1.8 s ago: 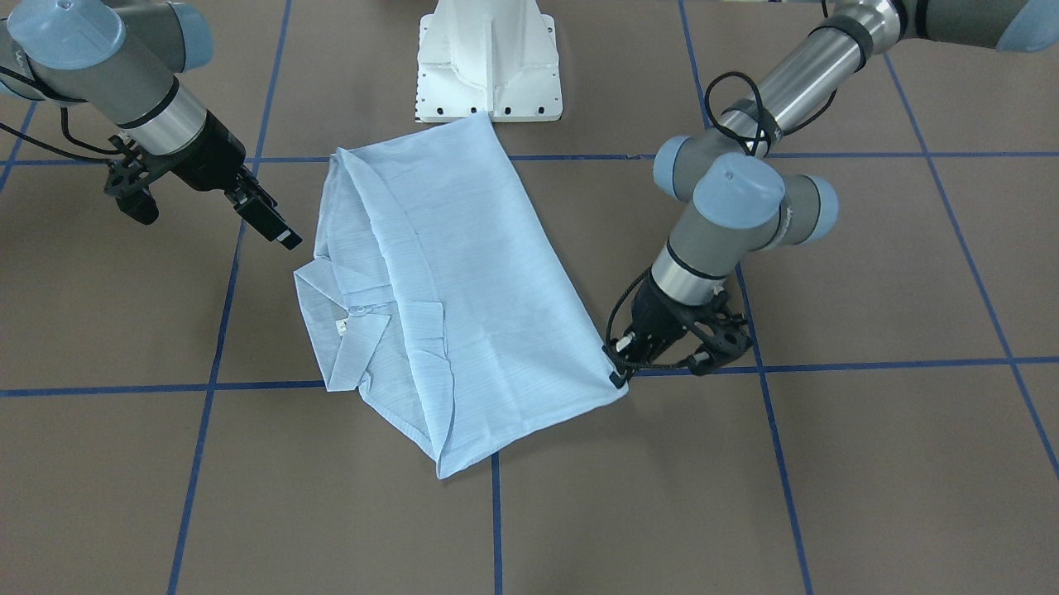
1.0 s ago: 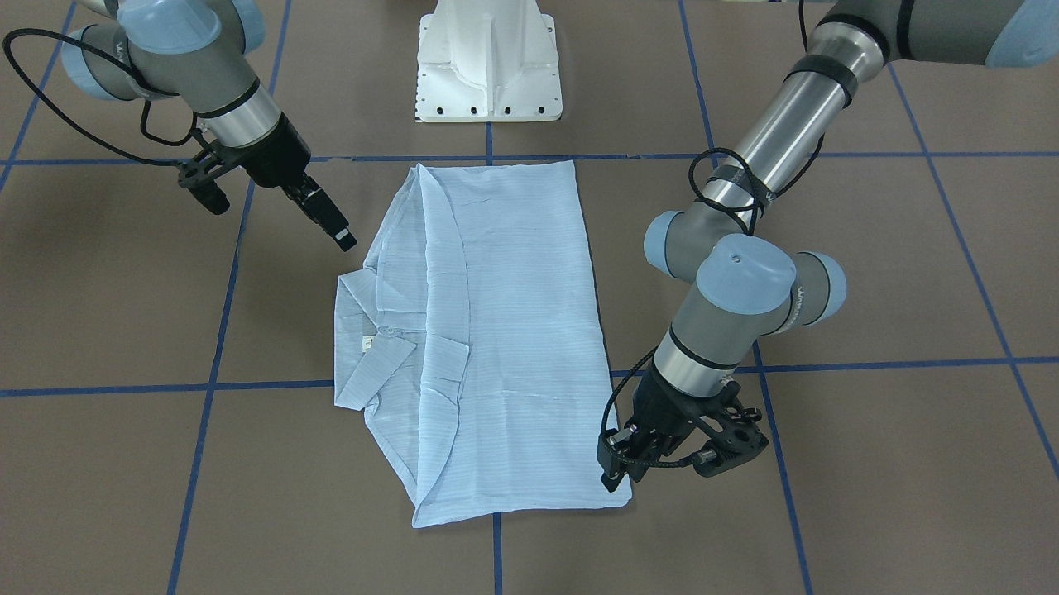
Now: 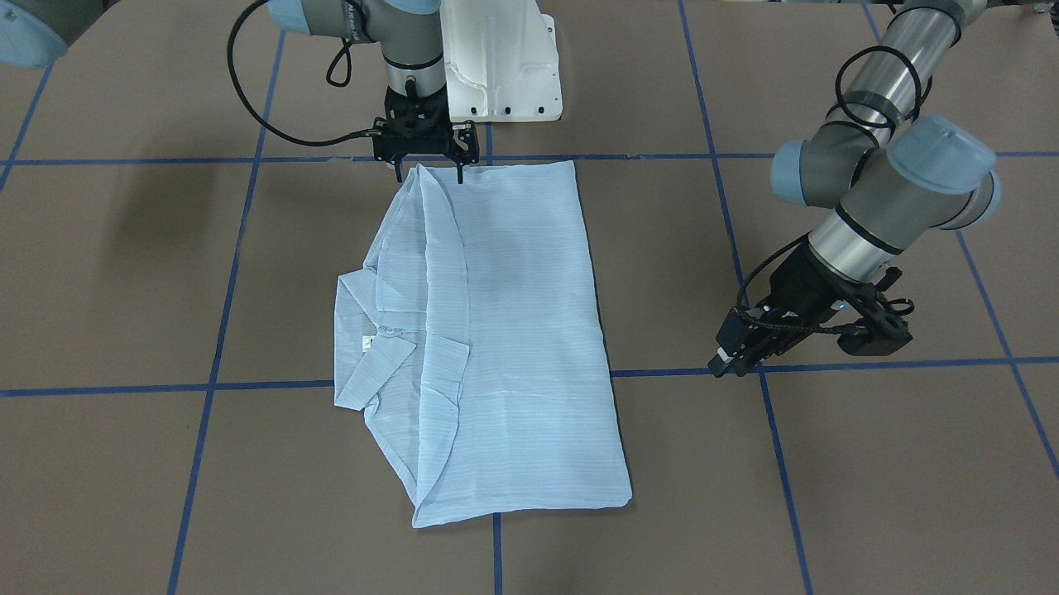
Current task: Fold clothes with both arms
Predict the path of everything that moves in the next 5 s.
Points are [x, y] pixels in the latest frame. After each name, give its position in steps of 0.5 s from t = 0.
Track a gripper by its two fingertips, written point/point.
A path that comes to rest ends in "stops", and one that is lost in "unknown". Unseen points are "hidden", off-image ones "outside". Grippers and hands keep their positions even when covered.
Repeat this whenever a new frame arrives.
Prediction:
robot's left gripper: [733, 375]/[712, 375] [741, 365]/[720, 365] [740, 365]/[719, 365] [739, 363]/[718, 363] [737, 360]/[716, 359] [754, 345]/[733, 343] [759, 340]/[738, 338] [757, 336]/[737, 334] stops
robot's right gripper: [459, 182]/[404, 181] [459, 190]/[412, 202] [441, 193]/[397, 203] [374, 187]/[329, 195] [349, 178]/[300, 183] [414, 195]/[363, 203] [438, 229]/[387, 237] [409, 251]/[355, 257] [347, 232]/[288, 236] [381, 215]/[325, 206] [426, 193]/[386, 171]

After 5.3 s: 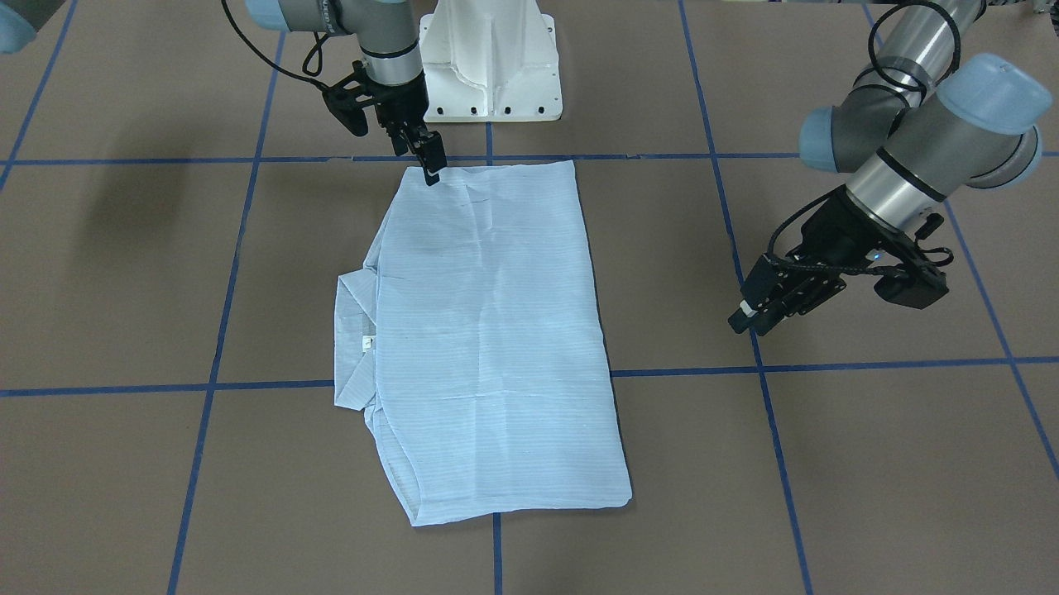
robot's left gripper: [754, 332]/[734, 329] [758, 333]/[737, 331] [759, 333]/[738, 330] [759, 333]/[738, 330] [758, 330]/[736, 327] [757, 330]/[736, 327] [722, 299]/[703, 298] [634, 218]/[619, 221] [594, 177]/[579, 181] [583, 169]/[568, 173] [577, 169]/[563, 172]
robot's right gripper: [433, 183]/[405, 155] [439, 181]/[419, 154] [437, 188]/[418, 161] [433, 194]/[415, 168] [429, 190]/[421, 178] [427, 183]/[427, 183] [430, 174]/[429, 173] [431, 170]/[431, 169] stops

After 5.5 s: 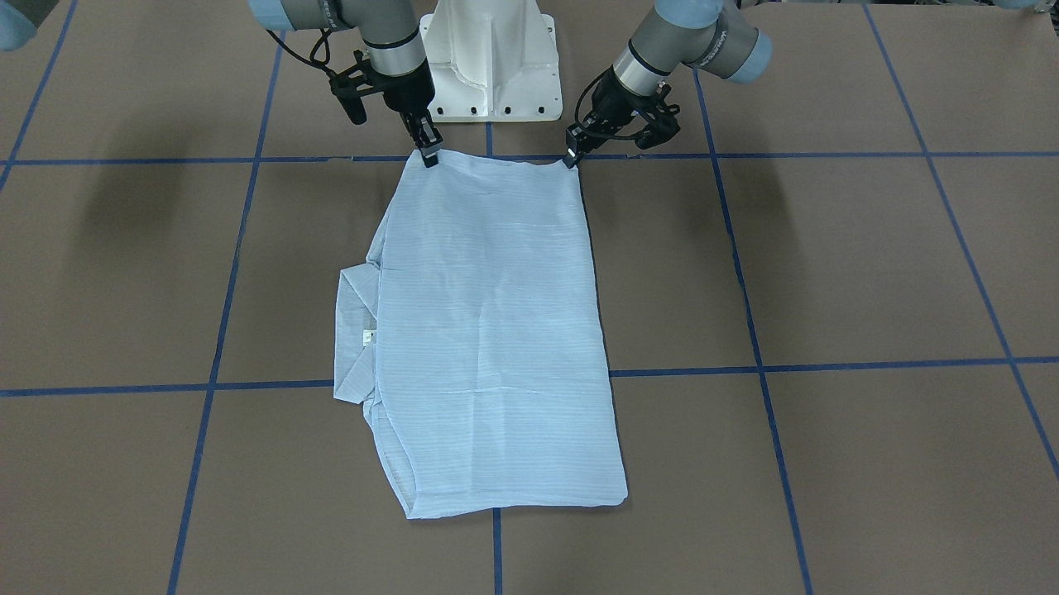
light blue shirt: [485, 337] [486, 321] [486, 305] [488, 328] [491, 359] [491, 373] [491, 378] [491, 383] stops
robot's left gripper: [566, 168]/[566, 168] [558, 132]/[558, 132] [557, 105]/[556, 105] [561, 206]/[560, 206] [592, 354]/[591, 354] [616, 427]/[616, 427] [615, 441]/[615, 442] [616, 454]/[615, 455] [638, 468]/[632, 472] [684, 472]/[661, 485] [762, 409]/[737, 412]
robot's right gripper: [432, 165]/[431, 165] [427, 147]/[427, 147] [420, 146]/[419, 146] [427, 239]/[427, 238] [443, 359]/[443, 359] [436, 428]/[436, 427] [425, 445]/[424, 444] [423, 447]/[422, 446] [427, 464]/[411, 446] [379, 492]/[335, 449] [231, 465]/[183, 428]

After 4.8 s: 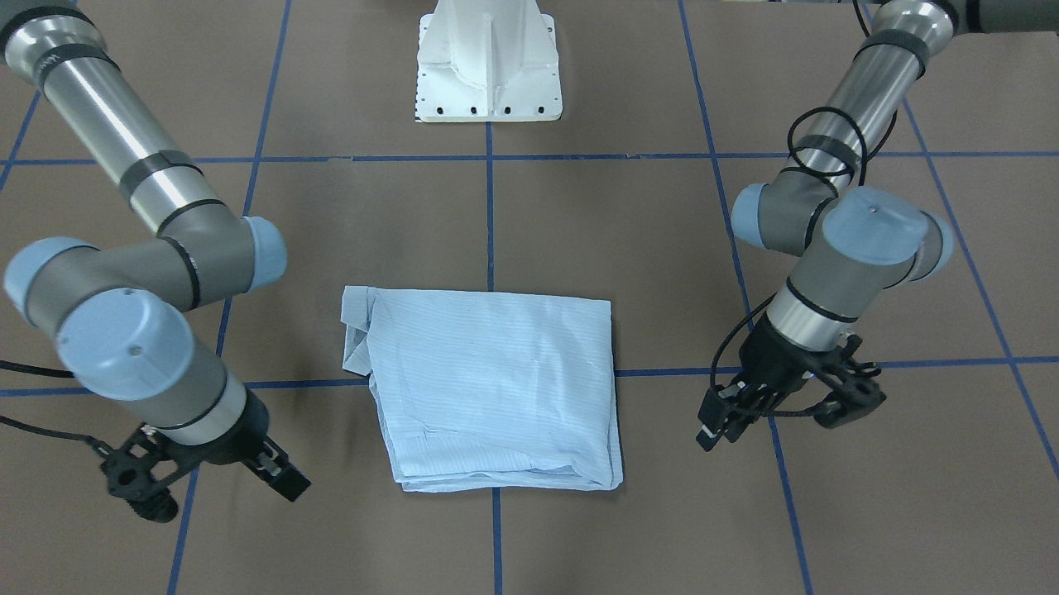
robot's left gripper: [725, 441]/[702, 448] [826, 372]/[800, 369] [963, 334]/[931, 326] outside/[1045, 292] outside outside/[1045, 213] outside/[1033, 189] outside outside outside outside
robot's right gripper: [300, 486]/[255, 444] [128, 432]/[73, 405] outside outside outside outside outside stops

